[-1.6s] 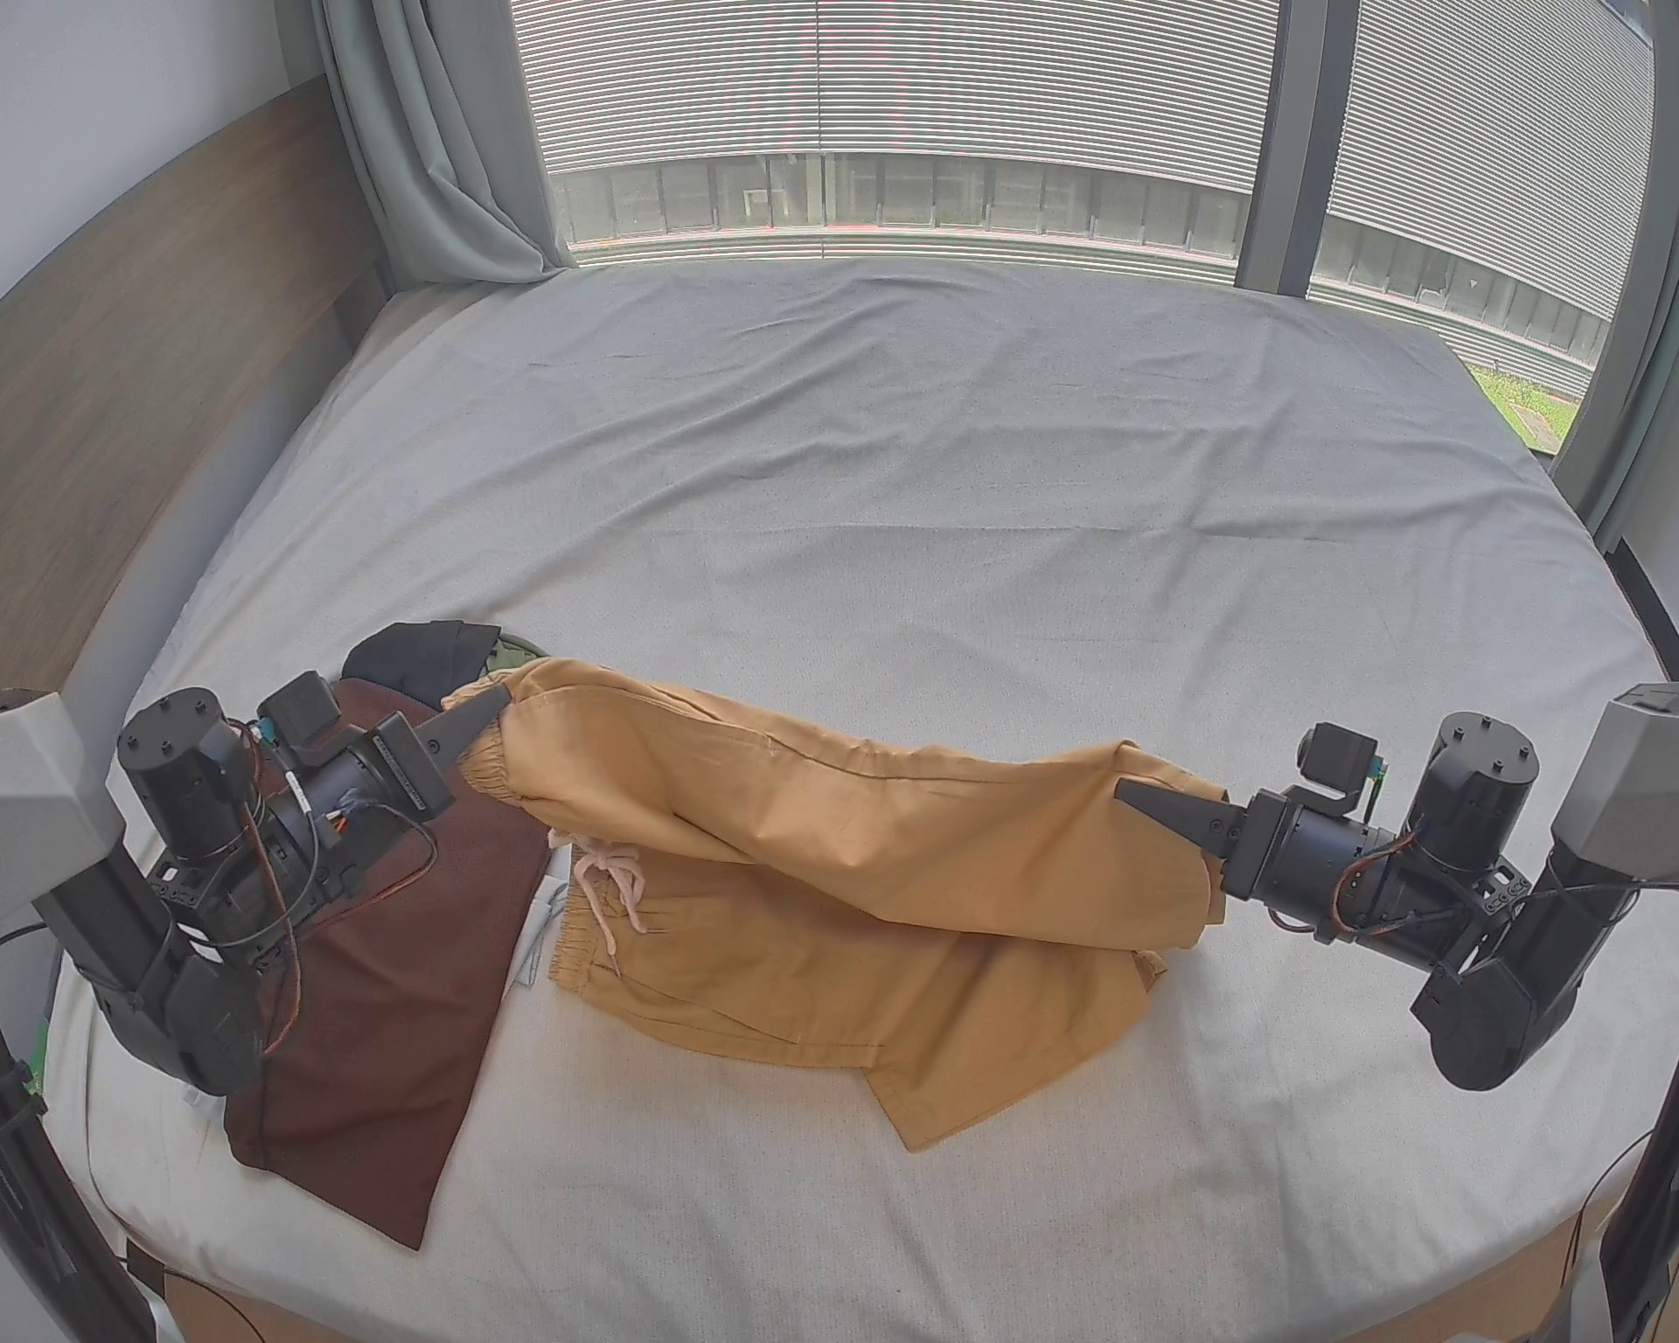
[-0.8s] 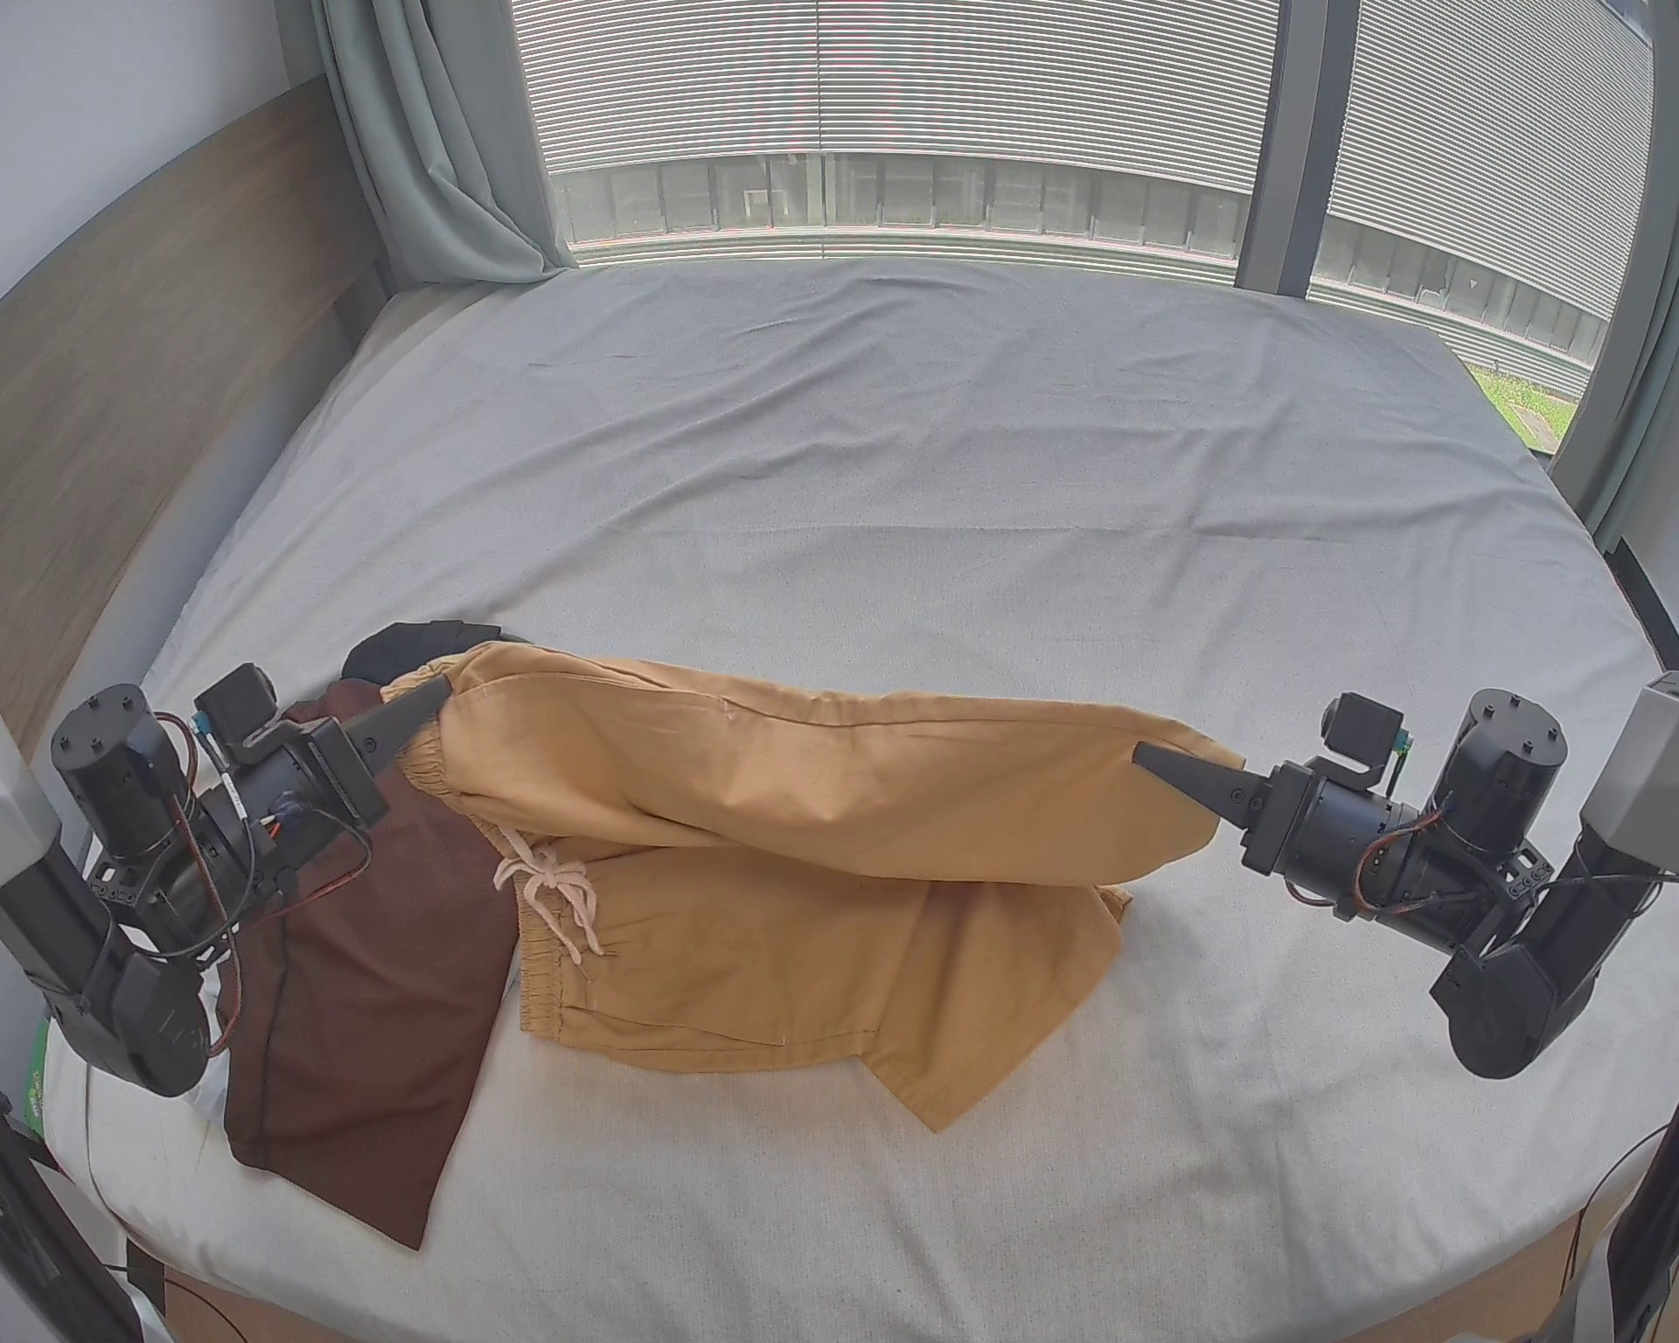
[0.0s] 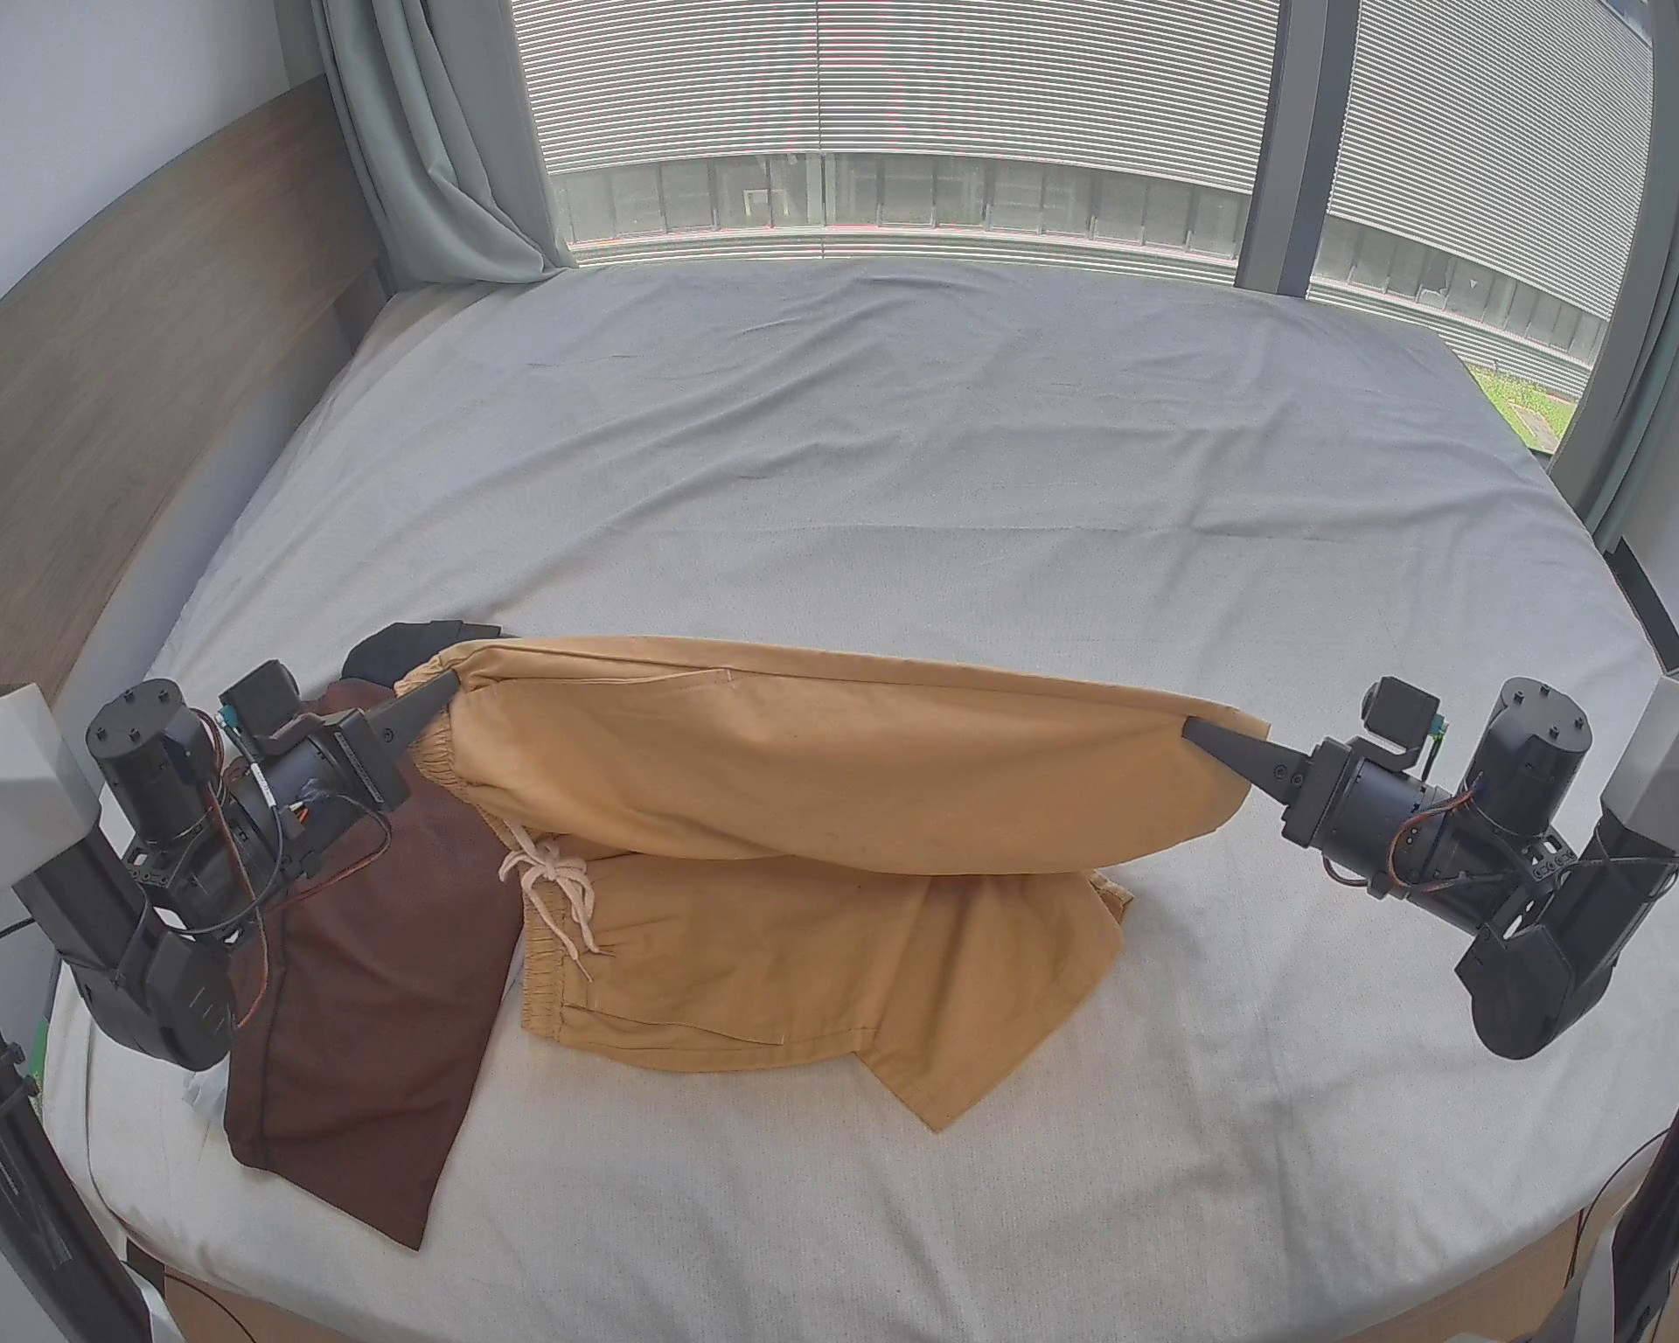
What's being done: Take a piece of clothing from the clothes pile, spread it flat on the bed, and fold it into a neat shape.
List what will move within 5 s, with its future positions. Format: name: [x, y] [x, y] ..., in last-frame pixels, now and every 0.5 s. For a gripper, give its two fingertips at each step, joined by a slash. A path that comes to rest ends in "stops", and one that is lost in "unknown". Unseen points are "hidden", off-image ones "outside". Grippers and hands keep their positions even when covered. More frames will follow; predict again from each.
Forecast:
tan drawstring shorts: [811, 855] [811, 855] [811, 854] [811, 851] [811, 844] [814, 830] [817, 815] [822, 809] [823, 800] stops
robot's left gripper: [447, 684]/[451, 683] [449, 688]/[452, 687] [450, 690]/[454, 689] [457, 691]/[461, 690] [465, 674]/[469, 672] [475, 652]/[479, 651] [483, 615]/[487, 613] [500, 604]/[504, 602] [509, 585]/[512, 582] [519, 563]/[523, 561] [537, 578]/[540, 576]
robot's right gripper: [1191, 722]/[1193, 722] [1198, 718]/[1200, 719] [1197, 717]/[1198, 717] [1190, 712]/[1192, 713] [1175, 698]/[1176, 699] [1153, 668]/[1155, 668] [1138, 645]/[1140, 646] [1143, 622]/[1145, 622] [1138, 578]/[1140, 579] [1124, 550]/[1127, 551] [1104, 546]/[1106, 547]

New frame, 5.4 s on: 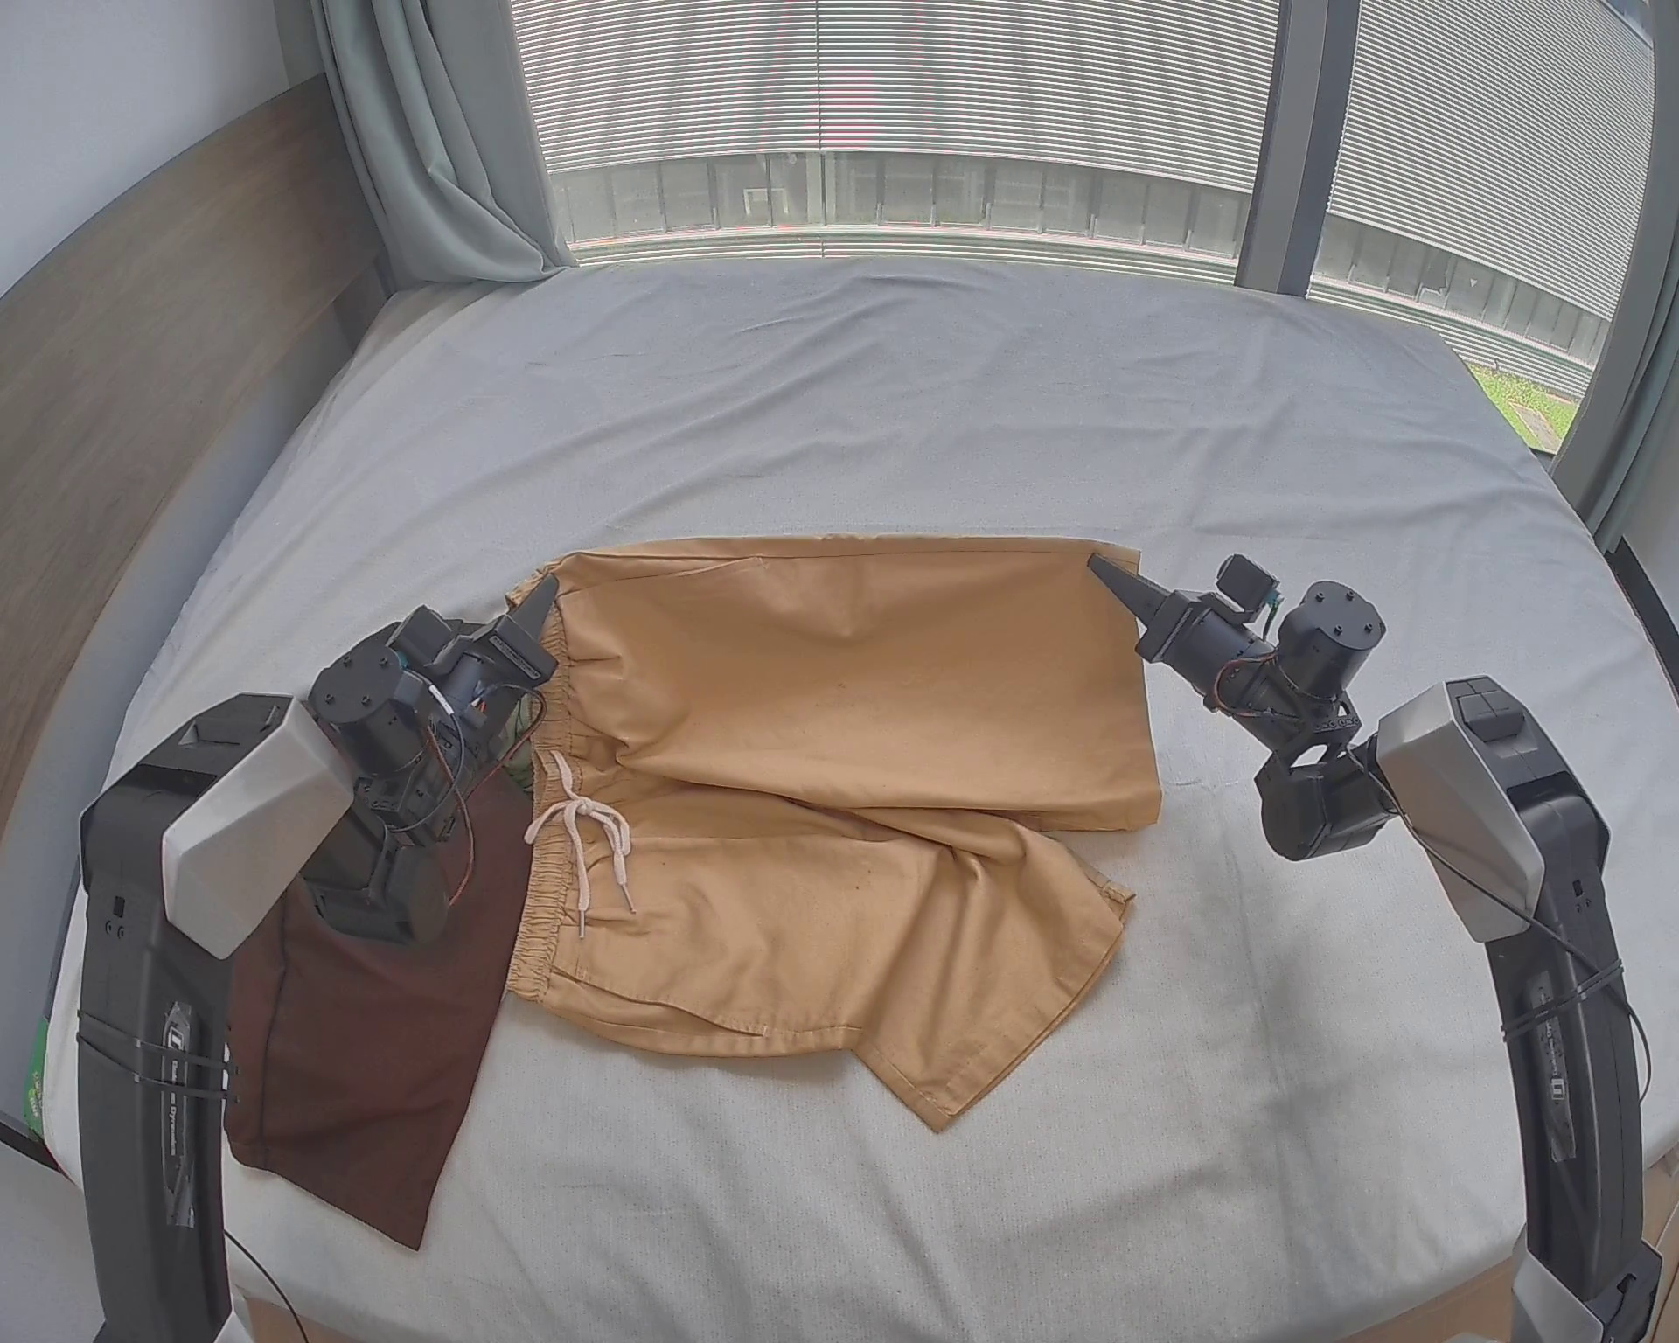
tan drawstring shorts: [826, 795] [823, 817] [825, 834] stops
robot's left gripper: [551, 589]/[555, 587] [534, 613]/[590, 567] [534, 646]/[593, 595] [484, 699]/[544, 649] [461, 761]/[531, 751] [449, 805]/[532, 857] [459, 858]/[538, 928] [464, 873]/[542, 941] stops
robot's right gripper: [1095, 558]/[1097, 559] [1078, 544]/[1124, 554] [1082, 613]/[1130, 623] [1090, 665]/[1142, 672] [1089, 749]/[1144, 749] [1102, 803]/[1158, 802] [1101, 837]/[1161, 828] [1090, 884]/[1151, 878] [1076, 930]/[1138, 927] [1063, 934]/[1121, 942] [1044, 920]/[1100, 934]

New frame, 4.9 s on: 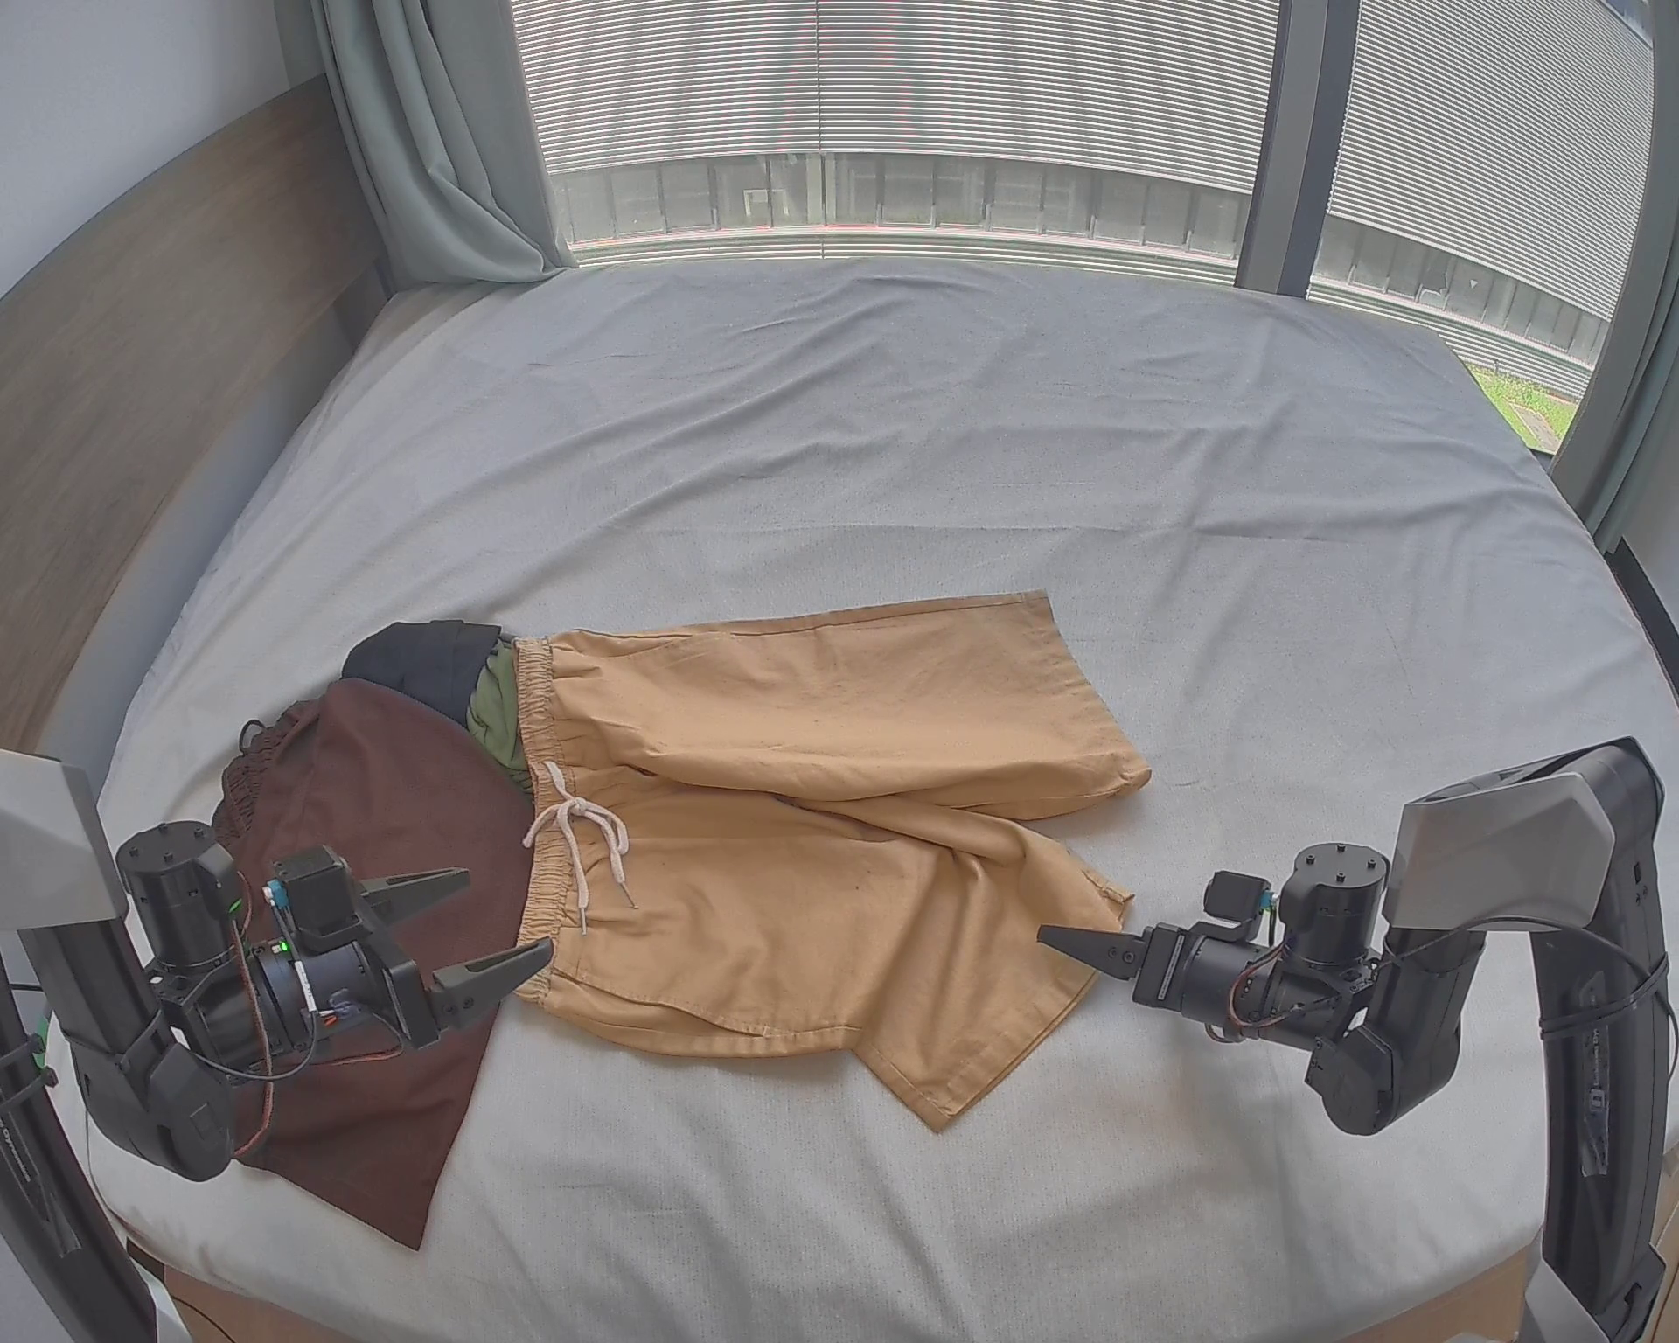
robot's right gripper: [1044, 926]/[1100, 940] [1053, 886]/[1108, 900] [1090, 883]/[1092, 884] [1126, 827]/[1128, 828] [1121, 808]/[1124, 810] [1122, 801]/[1125, 802] [1091, 827]/[1155, 836] [1059, 948]/[1124, 937] [1037, 1023]/[1103, 1013] [1006, 1059]/[1074, 1052] [989, 1038]/[1053, 1037]

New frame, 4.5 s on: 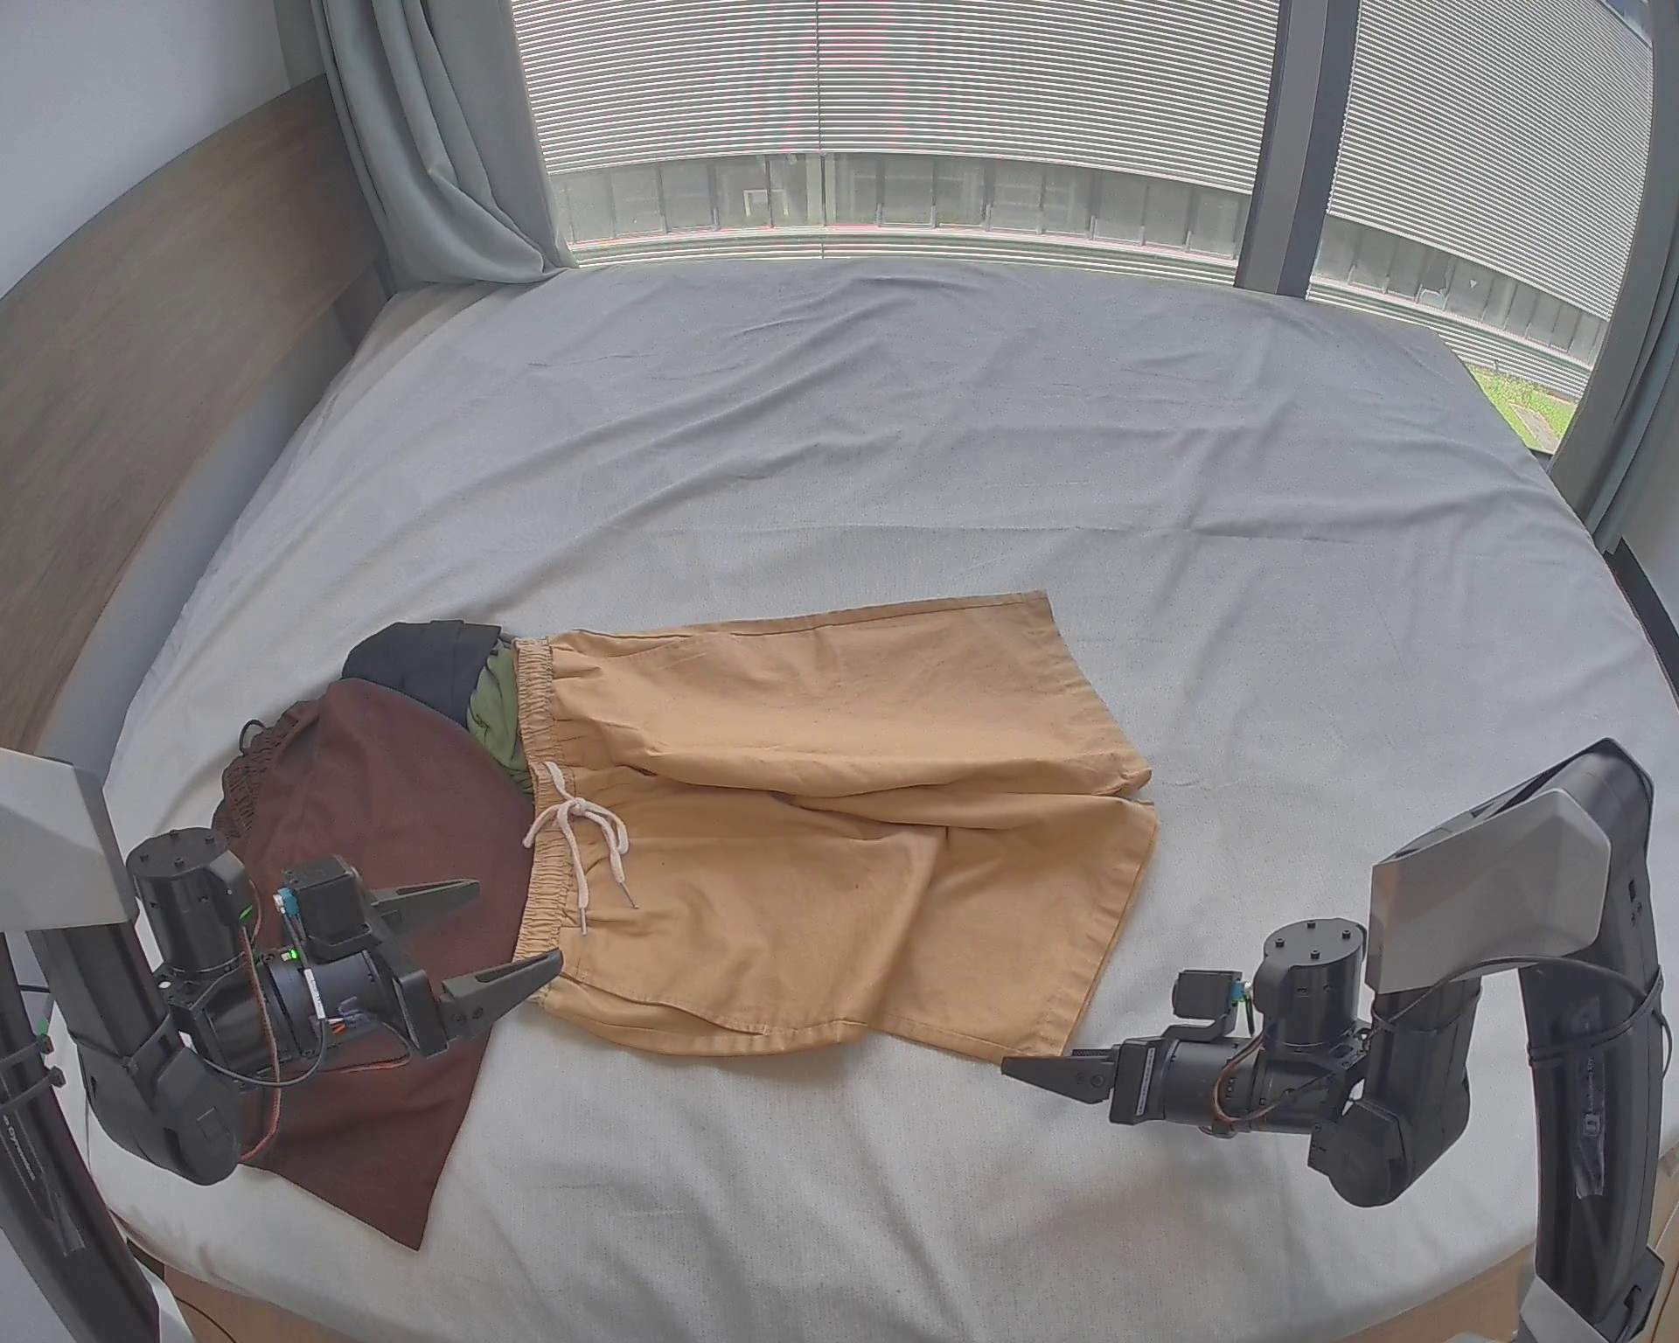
robot's left gripper: [480, 891]/[557, 960] [479, 890]/[556, 959] [479, 890]/[556, 958] [478, 878]/[556, 945] [460, 836]/[535, 889] [463, 853]/[536, 901] [482, 880]/[545, 893] [484, 906]/[547, 914] [496, 942]/[558, 947] [511, 974]/[574, 973] [529, 969]/[595, 954]
robot's right gripper: [1006, 1059]/[1074, 1052] [989, 1038]/[1053, 1037] [1027, 1041]/[1032, 1041] [1099, 1027]/[1102, 1027] [1128, 1025]/[1132, 1026] [1130, 1016]/[1134, 1016] stops

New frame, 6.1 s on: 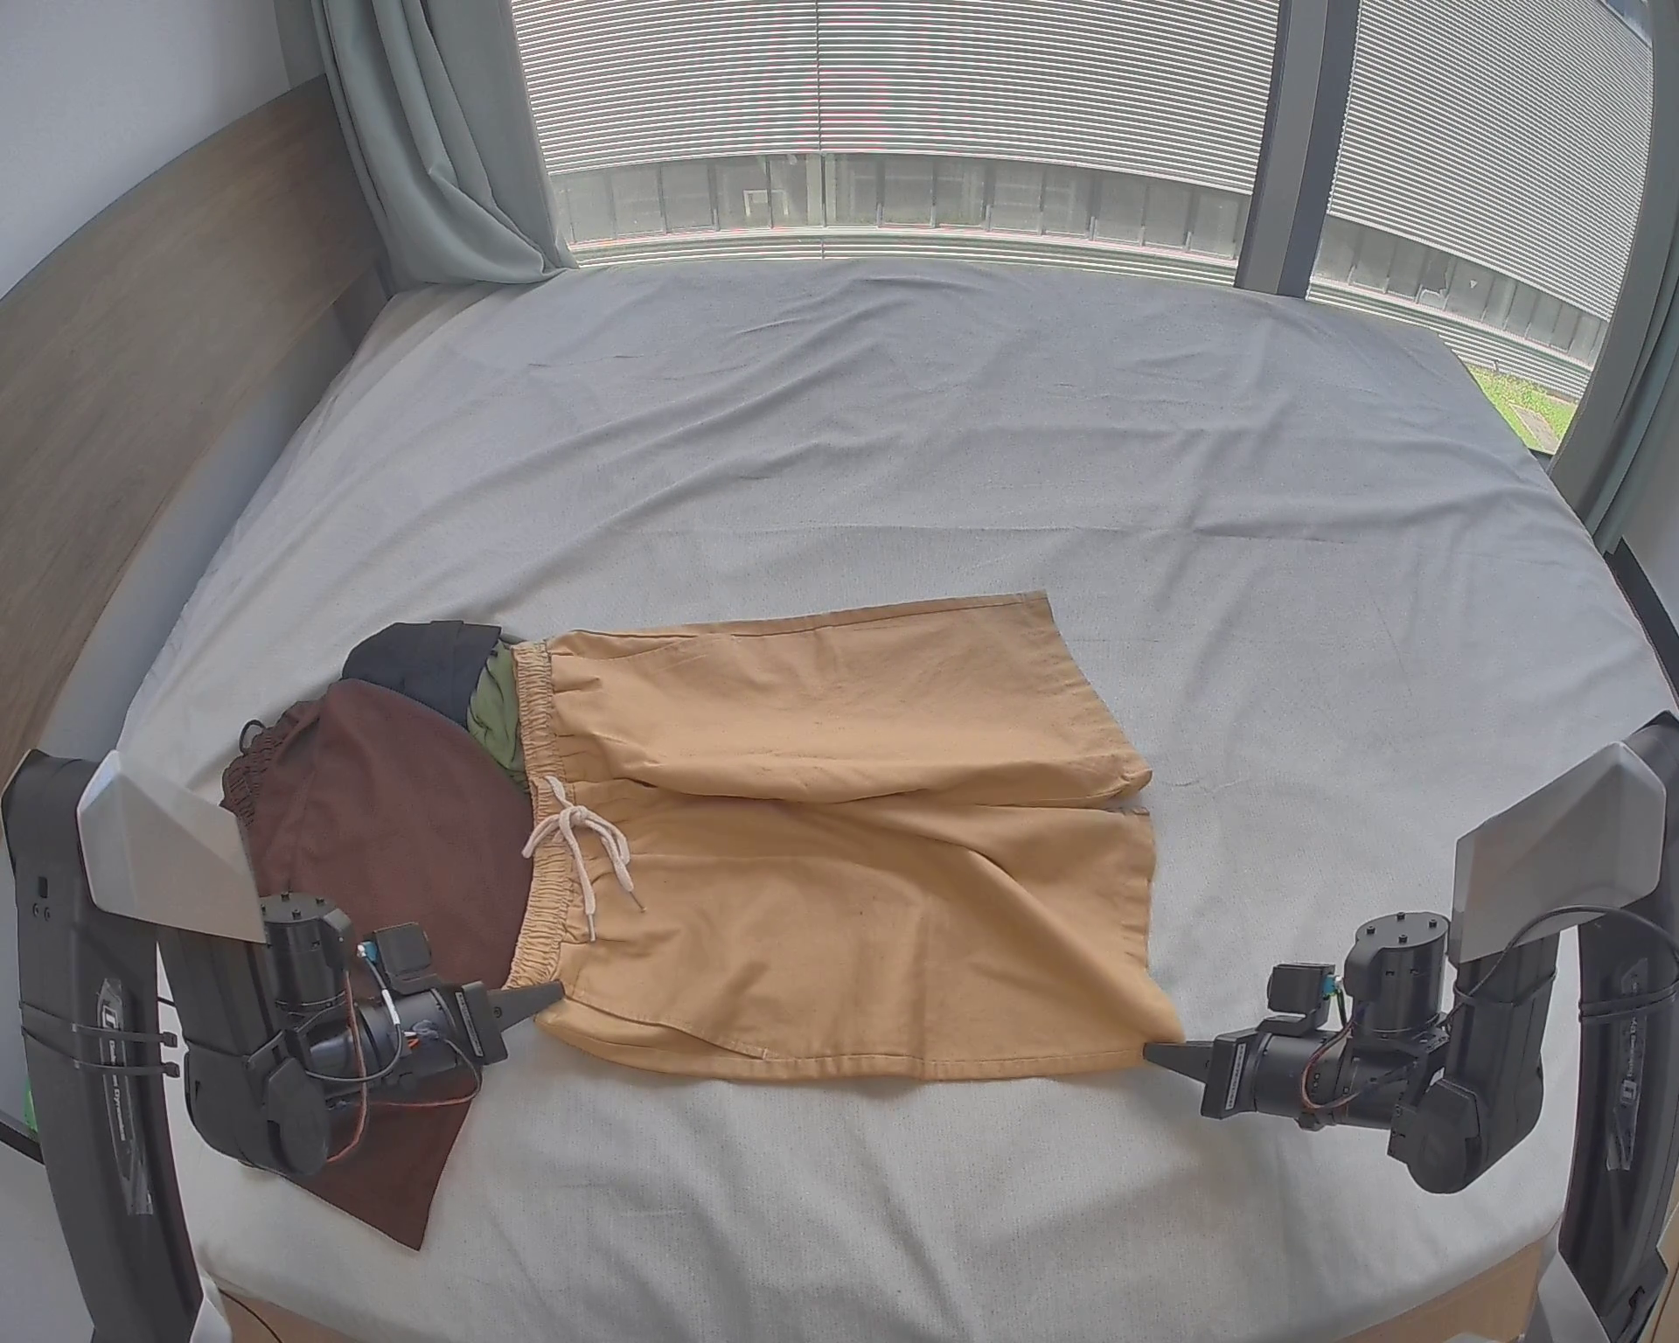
tan drawstring shorts: [839, 850] [842, 873] [845, 892] [848, 914] [848, 917] [842, 911] [844, 899] [846, 888] [849, 880] [844, 858] [834, 829]
robot's left gripper: [555, 993]/[561, 993] [534, 1028]/[538, 1029] [519, 1058]/[524, 1060] [518, 1113]/[522, 1115] [519, 1107]/[524, 1110] [531, 1060]/[536, 1062] [533, 1018]/[537, 1020] [524, 982]/[528, 983] [517, 956]/[521, 957] [506, 937]/[511, 938] [495, 907]/[499, 907]
robot's right gripper: [1148, 1046]/[1152, 1045] [1159, 1082]/[1163, 1080] [1179, 1105]/[1183, 1103] [1195, 1134]/[1198, 1131] [1194, 1113]/[1198, 1110] [1189, 1065]/[1193, 1062] [1196, 1032]/[1200, 1030] [1205, 1028]/[1209, 1025] [1217, 1024]/[1220, 1021] [1222, 999]/[1225, 996] [1218, 915]/[1222, 913]

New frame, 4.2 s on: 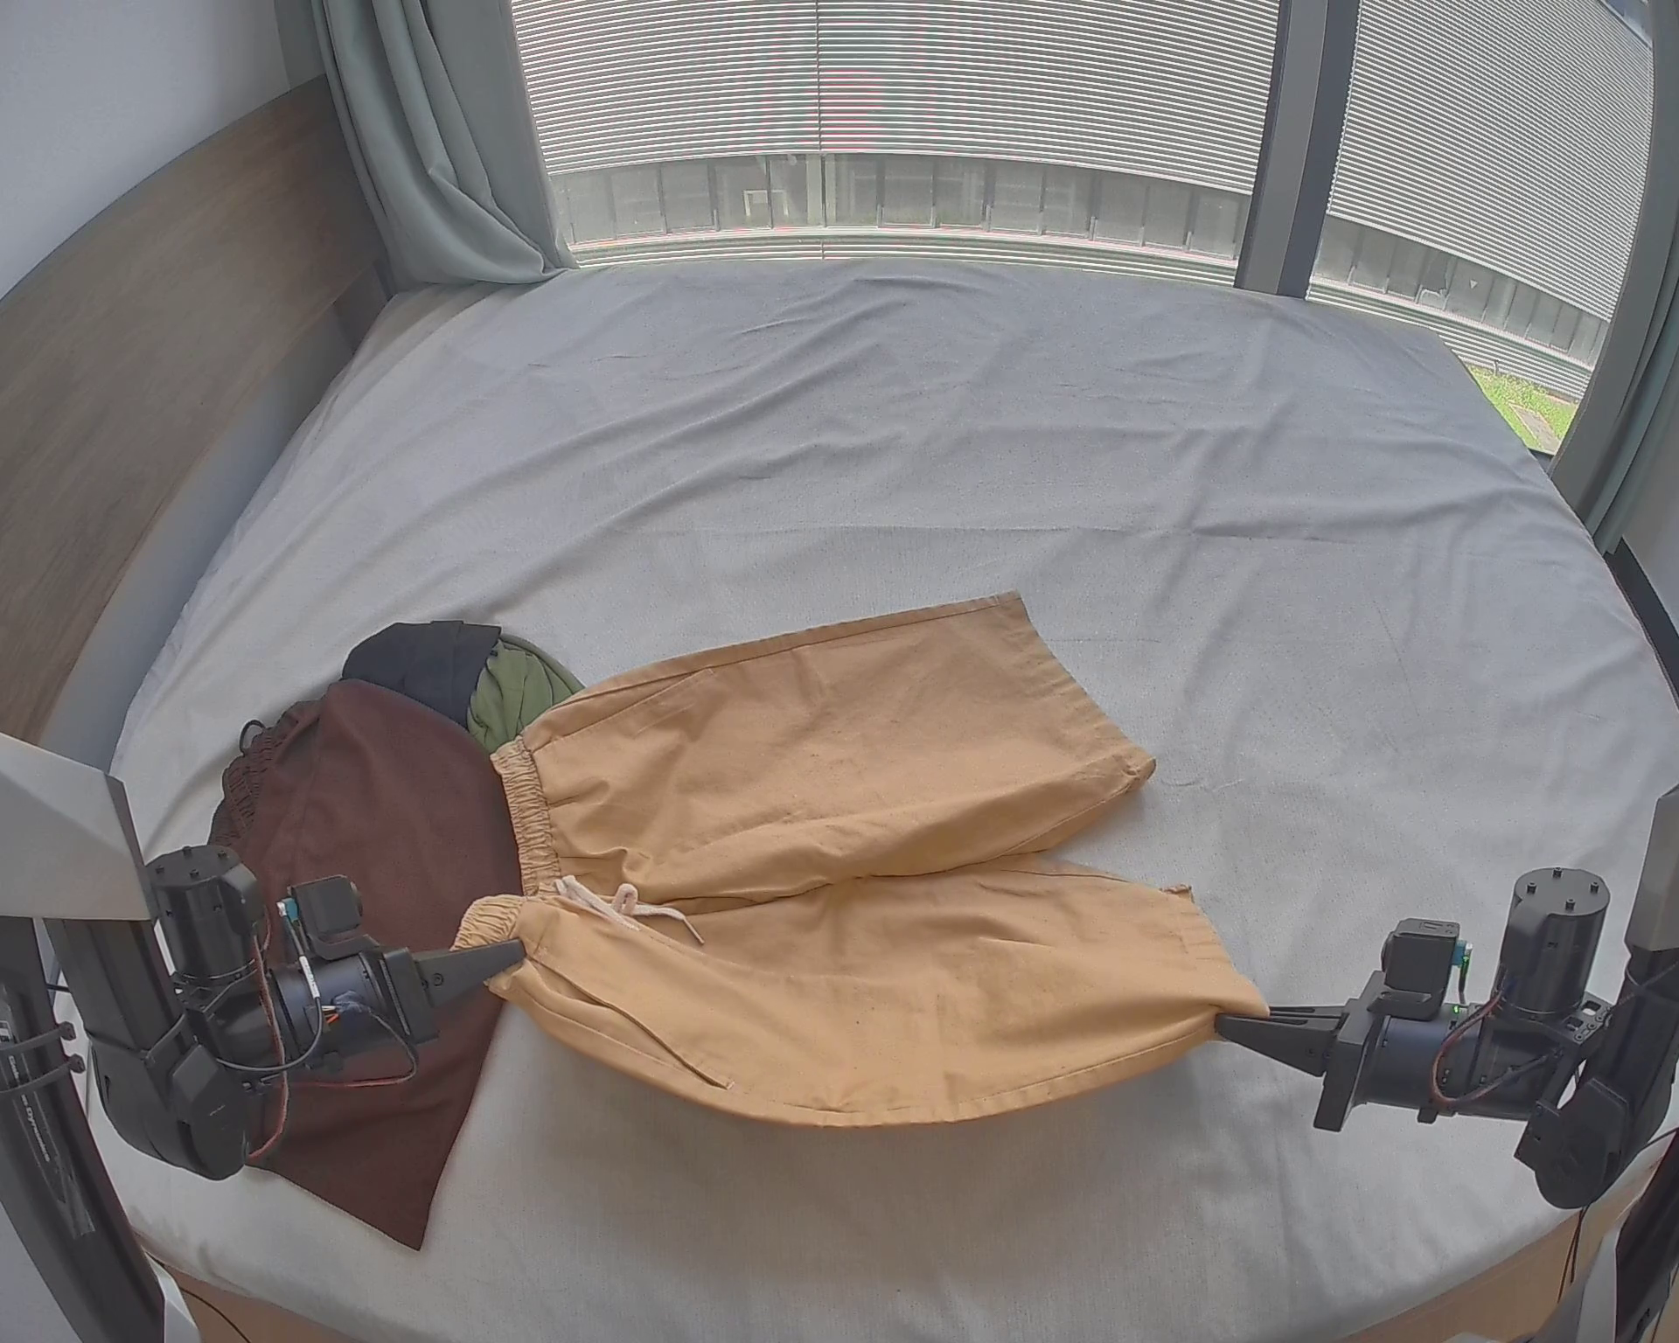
tan drawstring shorts: [850, 876] [841, 846] [827, 818] [821, 797] [829, 783] [840, 771] [845, 758] [845, 755] [847, 750] [842, 755] [837, 761]
robot's left gripper: [514, 949]/[519, 950] [500, 926]/[504, 927] [492, 900]/[497, 899] [485, 871]/[489, 871] [482, 850]/[486, 849] [486, 840]/[491, 839] [484, 801]/[489, 798] [489, 787]/[493, 784] [495, 784]/[500, 781] [507, 784]/[512, 781] [516, 784]/[530, 774]
robot's right gripper: [1220, 1018]/[1223, 1015] [1223, 979]/[1226, 975] [1209, 883]/[1212, 880] [1178, 819]/[1181, 817] [1158, 728]/[1162, 727] [1150, 654]/[1153, 654] [1130, 596]/[1133, 597] [1099, 572]/[1102, 573] [1073, 545]/[1076, 546] [1056, 561]/[1060, 562] [1051, 577]/[1058, 579]

